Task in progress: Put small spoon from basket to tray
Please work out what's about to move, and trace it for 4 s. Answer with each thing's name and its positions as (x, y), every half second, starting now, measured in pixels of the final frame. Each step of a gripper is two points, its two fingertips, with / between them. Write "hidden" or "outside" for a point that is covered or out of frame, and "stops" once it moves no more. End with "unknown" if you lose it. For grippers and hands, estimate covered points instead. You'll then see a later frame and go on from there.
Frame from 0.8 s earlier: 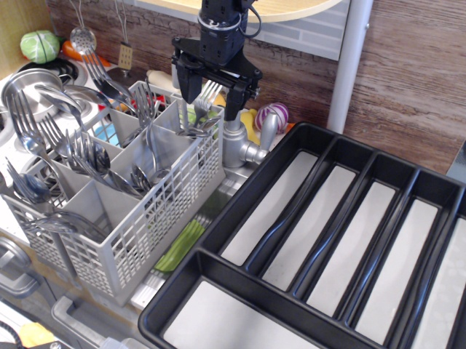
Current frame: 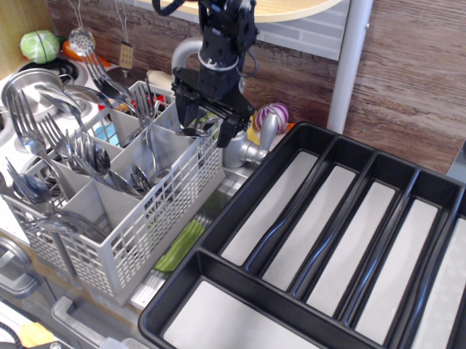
small silver spoon: (197, 151) (195, 151) (196, 151) (195, 137) (209, 104) (246, 81) (278, 89) (262, 137) (232, 189)
black robot gripper: (185, 128)/(222, 147) (187, 132)/(209, 145) (191, 127)/(205, 133) (189, 108)/(200, 114) (208, 65)/(217, 72) (246, 32)/(256, 40) (276, 38)/(286, 45) (253, 92)/(264, 98) (215, 150)/(226, 155)

